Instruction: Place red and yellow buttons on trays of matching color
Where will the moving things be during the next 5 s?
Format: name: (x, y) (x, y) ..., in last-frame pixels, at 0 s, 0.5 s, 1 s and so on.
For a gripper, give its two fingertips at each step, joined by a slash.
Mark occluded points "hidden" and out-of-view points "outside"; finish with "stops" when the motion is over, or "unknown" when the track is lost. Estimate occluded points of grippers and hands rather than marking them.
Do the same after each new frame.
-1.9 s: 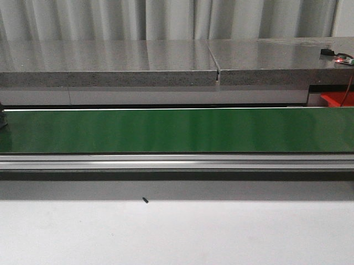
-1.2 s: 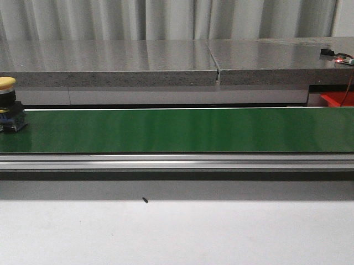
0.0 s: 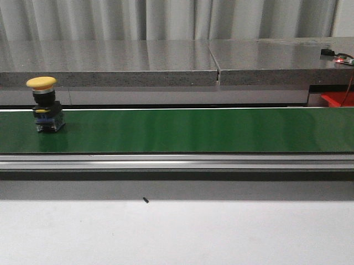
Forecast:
yellow push button: (46, 105) (64, 104) (76, 104) (90, 104) (105, 104) (120, 104) (135, 104) (150, 104) (164, 104) (178, 104) (194, 104)
yellow push button: hidden hidden hidden hidden hidden hidden hidden hidden hidden (2, 116) (7, 111)

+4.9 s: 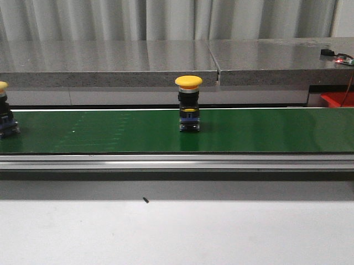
yellow push button: (189, 104) (205, 103) (219, 103) (235, 103) (250, 100) (327, 52) hidden hidden hidden hidden hidden
yellow push button: (4, 111) (15, 110) (28, 109) (43, 109) (59, 109) (72, 109) (87, 109) (103, 109) (118, 109) (134, 109) (152, 109)
robot's right gripper: outside (296, 50)/(334, 53) (241, 75)/(274, 76) (224, 86)/(255, 85) (234, 98)/(251, 97) (310, 37)/(331, 39) outside stops

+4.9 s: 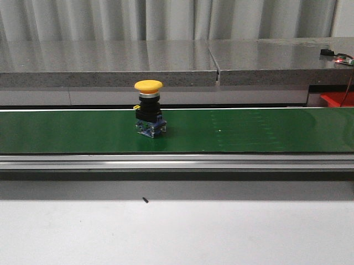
yellow push button: (150, 109) (164, 109) (179, 109) (194, 109) (209, 108) (224, 108) (241, 108) (260, 108) hidden hidden hidden
robot's right gripper: outside outside outside outside (352, 77)/outside (278, 79)/(313, 76) (241, 93)/(272, 89) (245, 99)/(262, 96) (322, 35)/(343, 37) outside outside

